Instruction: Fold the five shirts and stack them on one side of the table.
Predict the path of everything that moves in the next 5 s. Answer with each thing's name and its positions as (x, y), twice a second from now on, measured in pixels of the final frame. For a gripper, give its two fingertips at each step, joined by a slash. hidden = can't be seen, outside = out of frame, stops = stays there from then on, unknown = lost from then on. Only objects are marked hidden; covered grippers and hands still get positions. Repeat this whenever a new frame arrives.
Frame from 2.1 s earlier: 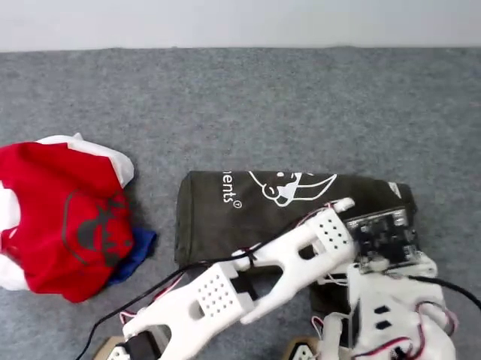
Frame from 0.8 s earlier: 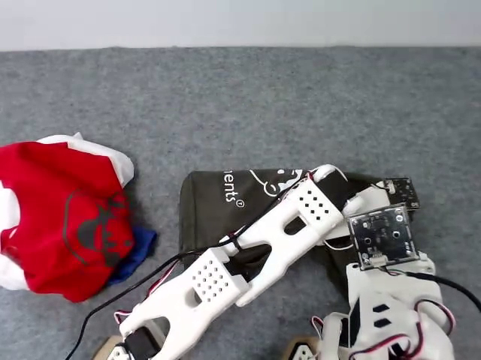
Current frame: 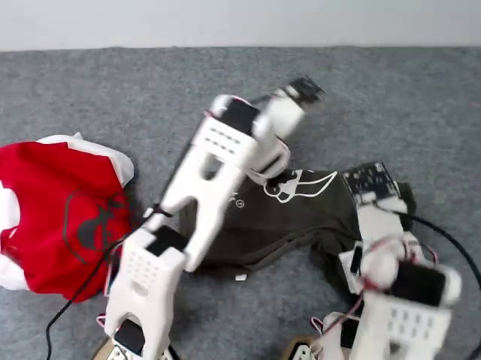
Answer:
left gripper: (289, 173)/(275, 184) (235, 160)/(229, 168) (235, 160)/(229, 168) (235, 160)/(229, 168) (235, 159)/(228, 167) (235, 155)/(228, 163) (234, 151)/(227, 159) (234, 146)/(226, 155) (234, 146)/(226, 155) (230, 145)/(222, 154) (198, 151)/(191, 161)
right gripper: (361, 277)/(349, 292) (348, 263)/(340, 289) (337, 259)/(333, 282) (333, 264)/(332, 273) (337, 269)/(339, 275) (370, 264)/(372, 270) (369, 253)/(371, 259) (368, 241)/(371, 247) (350, 224)/(352, 230) (356, 205)/(362, 218) (355, 218)/(363, 230)

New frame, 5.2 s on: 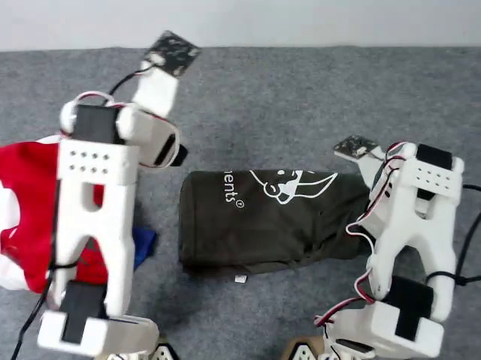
left gripper: (185, 153)/(178, 164) (151, 157)/(144, 171) (138, 161)/(130, 178) (138, 162)/(130, 178) (139, 164)/(131, 180) (141, 171)/(135, 185) stops
right gripper: (354, 223)/(364, 236) (326, 226)/(335, 234) (306, 216)/(314, 223) (318, 217)/(326, 223) (314, 221)/(323, 227) (312, 211)/(320, 218) (311, 206)/(319, 213) (310, 205)/(318, 212) (309, 212)/(317, 217) (308, 231)/(316, 234) (339, 231)/(347, 235)

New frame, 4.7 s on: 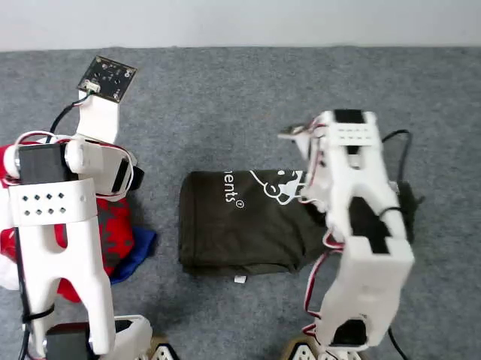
dark olive printed shirt: (291, 219) (291, 219) (291, 219) (291, 219) (291, 219) (275, 211) (281, 206) (306, 209) (322, 212) (325, 221) (324, 225)
left gripper: (142, 173)/(136, 187) (142, 173)/(136, 187) (188, 201)/(164, 210) (196, 217)/(173, 221) (204, 232)/(183, 232) (179, 215)/(172, 214) (204, 207)/(197, 205) (286, 204)/(280, 202) (344, 218)/(338, 216) (360, 220)/(340, 222) (310, 191)/(289, 197)
right gripper: (314, 217)/(322, 221) (356, 240)/(364, 244) (374, 210)/(382, 216) (394, 221)/(401, 229) (413, 232)/(419, 241) (423, 234)/(429, 243) (427, 232)/(433, 241) (427, 232)/(433, 241) (444, 239)/(450, 248) (448, 240)/(454, 249) (421, 228)/(432, 235)

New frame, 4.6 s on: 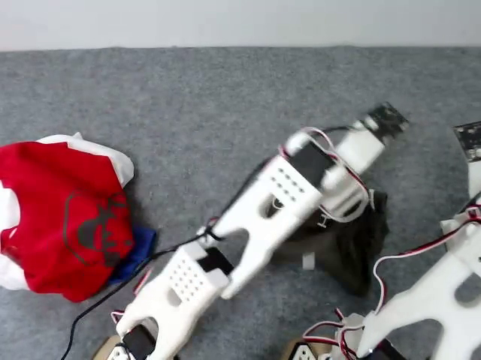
dark olive printed shirt: (325, 223) (324, 225) (323, 227) (322, 229) (322, 229) (322, 229) (322, 229) (329, 224) (334, 224) stops
left gripper: (362, 220)/(338, 223) (297, 184)/(277, 190) (231, 148)/(216, 158) (179, 120)/(167, 132) (179, 120)/(167, 132) (179, 120)/(167, 132) (179, 120)/(167, 132) (179, 120)/(167, 132) (186, 121)/(174, 133) (198, 123)/(186, 135) (181, 115)/(169, 127)
right gripper: (448, 240)/(454, 249) (414, 225)/(427, 231) (380, 210)/(399, 214) (353, 199)/(377, 200) (354, 202)/(378, 205) (357, 210)/(375, 211) (360, 207)/(367, 209) (374, 193)/(380, 196) (384, 193)/(390, 196) (369, 199)/(380, 203) (362, 191)/(373, 195)

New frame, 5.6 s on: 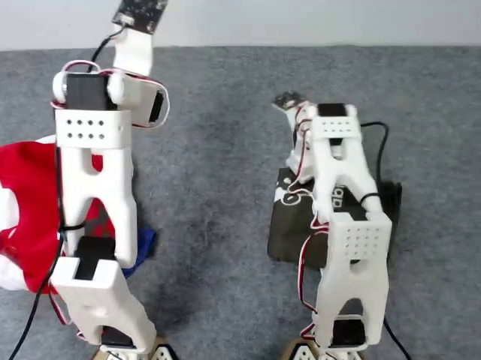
dark olive printed shirt: (334, 223) (332, 218) (331, 220) (329, 224) (330, 224) (330, 224) (331, 224) (339, 224) (347, 224) (351, 217) (353, 207)
left gripper: (160, 109)/(149, 121) (152, 113)/(141, 126) stops
right gripper: (297, 190)/(307, 192) (313, 181)/(323, 184) (345, 205)/(355, 209) (355, 251)/(365, 255) (371, 220)/(384, 225) (366, 211)/(384, 216) (362, 211)/(382, 216) (370, 214)/(384, 219) (378, 218)/(386, 222) (377, 210)/(383, 213) (369, 194)/(377, 197)

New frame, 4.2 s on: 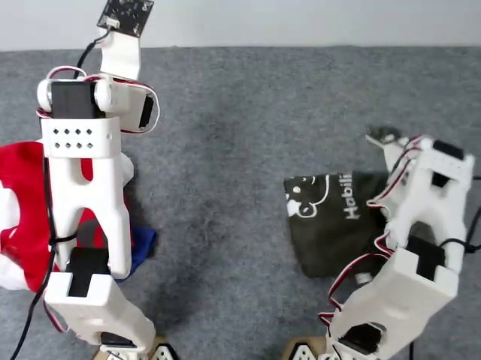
dark olive printed shirt: (350, 223) (352, 213) (354, 202) (356, 192) (356, 192) (356, 192) (356, 191) (355, 189) (391, 191) (436, 196) (465, 200)
right gripper: (381, 220)/(387, 223) (374, 203)/(381, 207) (367, 187)/(375, 190) (359, 171)/(368, 174) (354, 190)/(374, 196) (352, 206)/(377, 214) (357, 210)/(378, 218) (358, 207)/(369, 212) (407, 202)/(413, 207) outside outside

